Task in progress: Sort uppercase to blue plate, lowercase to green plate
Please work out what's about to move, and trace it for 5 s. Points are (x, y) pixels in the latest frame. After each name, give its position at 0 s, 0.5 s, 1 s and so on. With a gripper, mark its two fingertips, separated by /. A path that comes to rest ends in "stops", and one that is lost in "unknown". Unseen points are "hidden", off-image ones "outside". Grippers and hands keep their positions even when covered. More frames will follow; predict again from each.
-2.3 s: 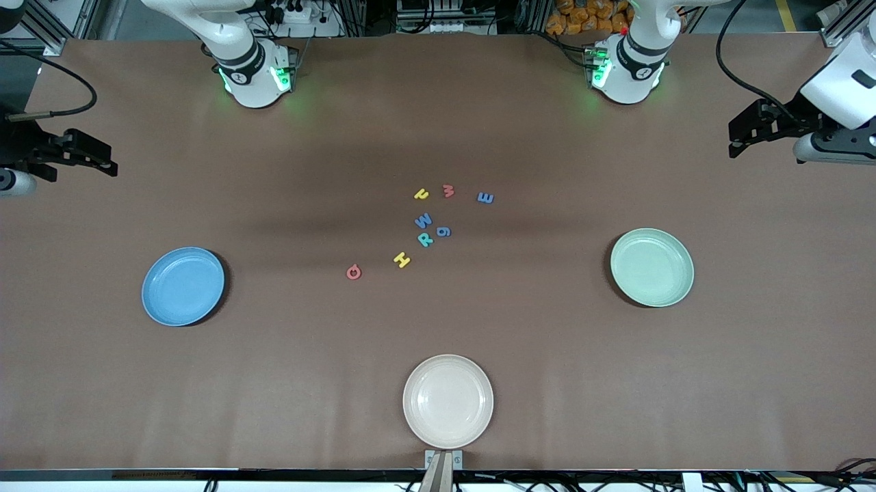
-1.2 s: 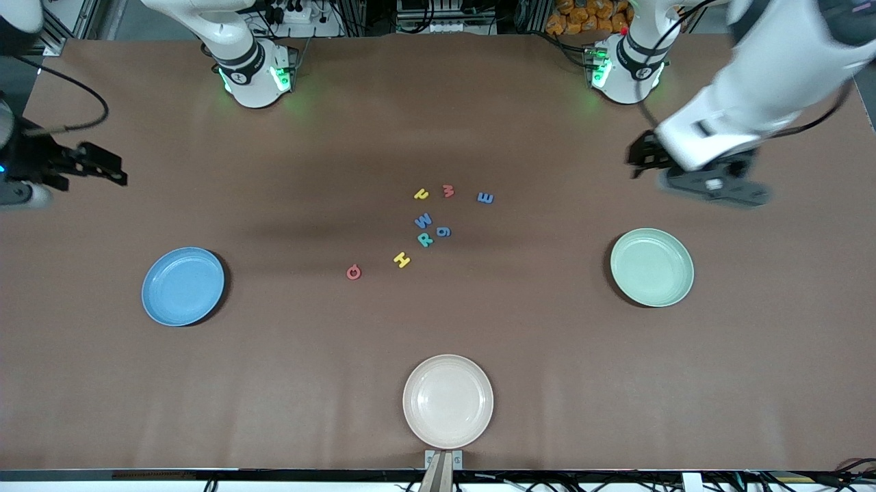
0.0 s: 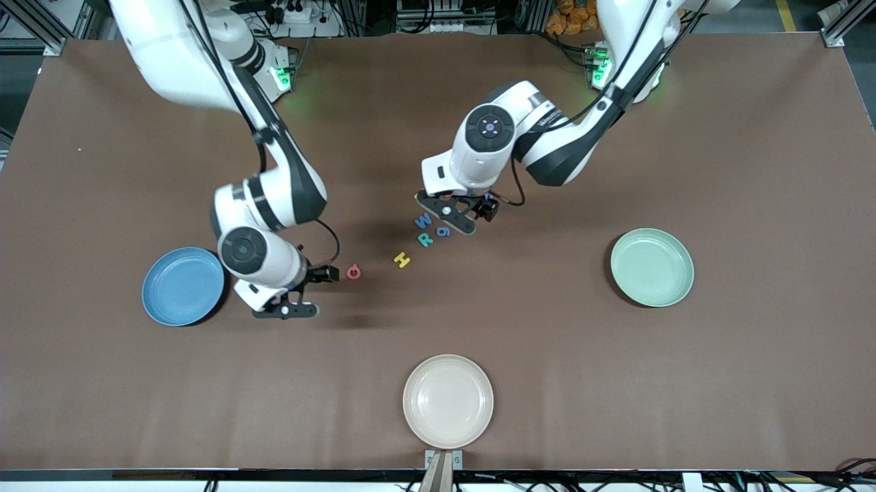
red letter Q: (353, 272) hidden hidden hidden hidden hidden hidden hidden (177, 297) stops
robot's left gripper: (443, 193)/(476, 215) (435, 202)/(463, 226) (438, 213)/(453, 242) (442, 218)/(450, 240) (442, 219)/(447, 238) (444, 231)/(446, 239) (484, 250)/(488, 259) (589, 268)/(598, 275) (641, 269)/(650, 274) (624, 262)/(648, 276) (522, 218)/(558, 233)
robot's right gripper: (290, 278)/(328, 277) (316, 280)/(352, 283) (324, 276)/(358, 280) (333, 271)/(366, 276) (337, 270)/(369, 274) (347, 271)/(362, 273) (315, 279)/(329, 280) (202, 293)/(217, 291) (157, 290)/(182, 284) (199, 291)/(237, 285) (290, 269)/(325, 280)

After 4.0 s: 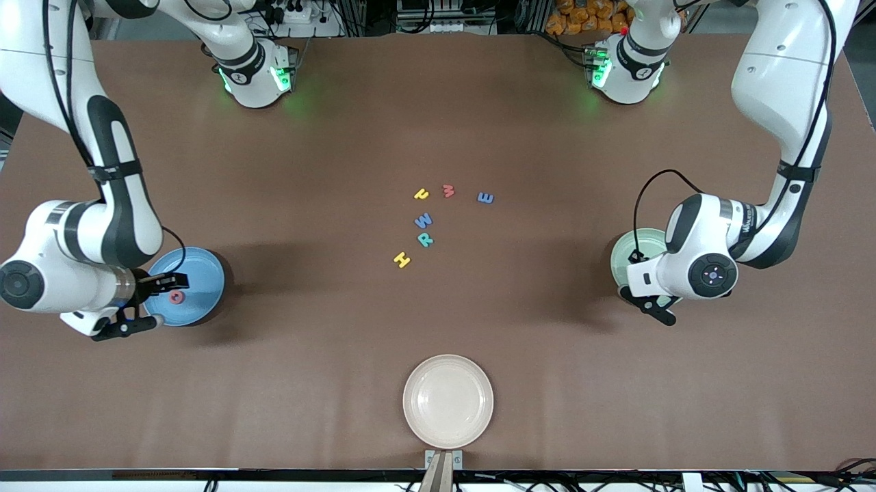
robot's left gripper: (641, 268)/(651, 274) (620, 261)/(647, 276) (516, 215)/(552, 230) (477, 182)/(511, 195) (477, 180)/(510, 192) (470, 182)/(501, 190) (471, 191)/(500, 198) (472, 195)/(500, 201) (472, 195)/(494, 201) (477, 200)/(491, 204) (527, 238)/(542, 242)
robot's right gripper: (158, 291)/(184, 284) (205, 290)/(244, 285) (295, 268)/(329, 281) (354, 263)/(380, 286) (381, 261)/(404, 284) (391, 254)/(415, 276) (388, 247)/(412, 270) (390, 248)/(411, 268) (398, 251)/(407, 260) (363, 264)/(372, 272) (260, 277)/(273, 283)

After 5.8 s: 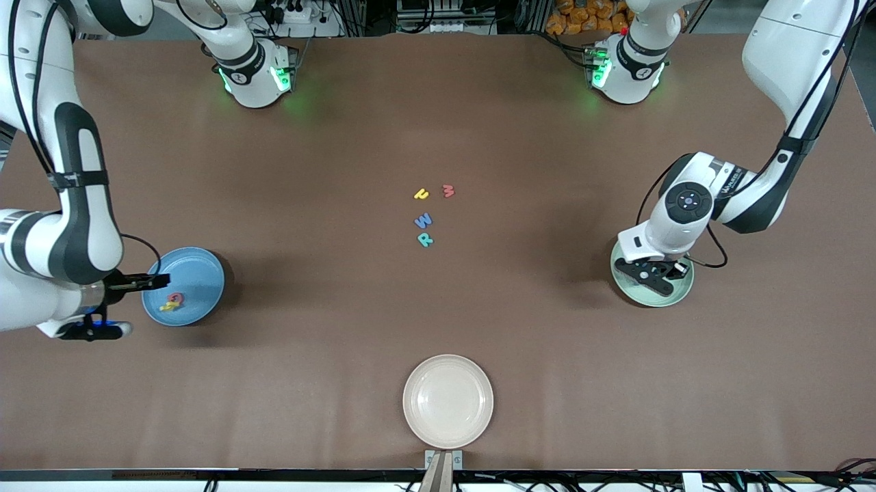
robot's left gripper: (642, 268)/(657, 275) (624, 258)/(655, 274) (554, 238)/(589, 252) (520, 227)/(557, 238) (513, 223)/(549, 233) stops
robot's right gripper: (142, 278)/(168, 278) (227, 272)/(265, 277) (323, 253)/(361, 258) (387, 245)/(423, 247) (406, 248)/(441, 242) (409, 243)/(441, 232) (410, 238)/(442, 226) (411, 242)/(440, 227) stops

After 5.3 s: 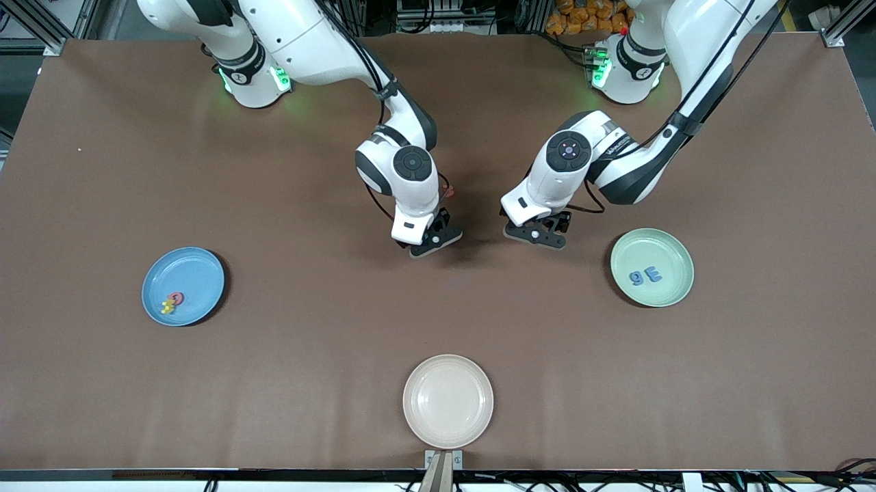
robot's left gripper: (511, 222)/(547, 231) (507, 220)/(543, 229) (480, 209)/(515, 218) (442, 186)/(477, 188) (440, 183)/(472, 176) (437, 192)/(469, 185) (433, 193)/(465, 187) (436, 195)/(466, 190) (442, 196)/(453, 194) (445, 200)/(455, 198) (485, 232)/(495, 232)
robot's right gripper: (413, 246)/(433, 236) (415, 249)/(424, 245) (330, 280)/(341, 278) (210, 309)/(222, 308) (167, 302)/(188, 299) (174, 299)/(211, 294) (193, 296)/(230, 292) (194, 295)/(231, 291) (200, 294)/(237, 291) (235, 287)/(272, 291) (258, 281)/(293, 290)

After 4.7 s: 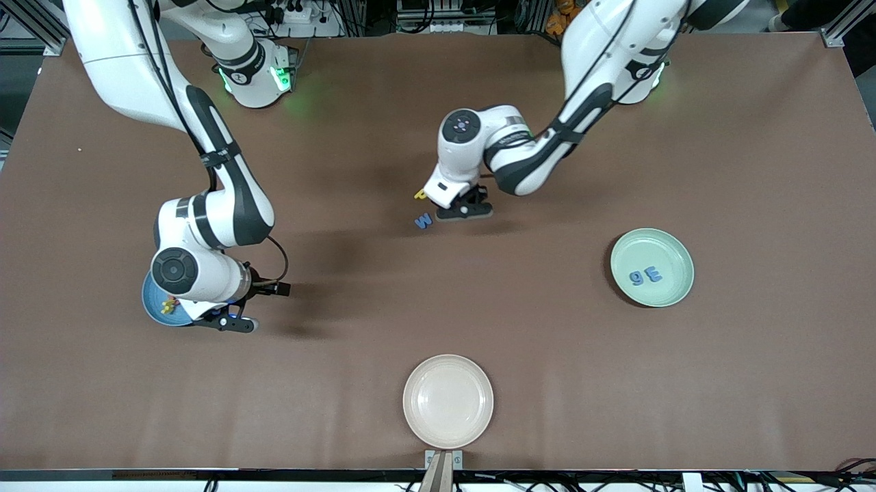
robot's left gripper: (453, 211)/(463, 210) (518, 248)/(529, 249) (613, 275)/(624, 279) (642, 274)/(653, 279) (640, 270)/(655, 276) (630, 266)/(666, 282) (585, 254)/(621, 269) (556, 241)/(591, 256) (547, 236)/(582, 251) (533, 229)/(568, 244) (519, 221)/(554, 236)
robot's right gripper: (245, 284)/(282, 290) (292, 272)/(327, 285) (364, 240)/(394, 259) (398, 229)/(426, 249) (412, 216)/(436, 240) (413, 216)/(436, 239) (415, 214)/(438, 236) (416, 214)/(438, 236) (418, 212)/(440, 235) (415, 208)/(437, 232) (413, 206)/(435, 229)

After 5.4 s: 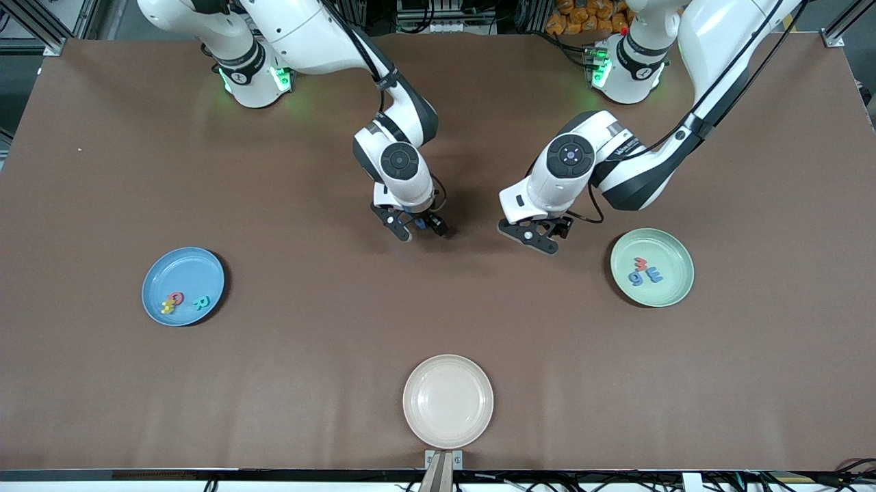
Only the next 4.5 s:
blue letter W: (422, 221) (422, 221) (422, 221) (377, 252) (290, 295) hidden hidden (205, 279) stops
robot's left gripper: (514, 217)/(548, 233) (514, 217)/(548, 233) (513, 217)/(547, 233) (501, 212)/(535, 229) (461, 192)/(492, 213) (422, 179)/(452, 197) (408, 183)/(437, 200) (407, 186)/(434, 202) (408, 185)/(432, 200) (414, 192)/(423, 197)
robot's right gripper: (415, 206)/(437, 229) (418, 210)/(436, 228) (424, 215)/(432, 224) (382, 245)/(392, 253) (288, 285)/(300, 291) (195, 284)/(208, 286) (166, 269)/(189, 271) (154, 269)/(190, 272) (153, 262)/(190, 263) (157, 238)/(195, 238)

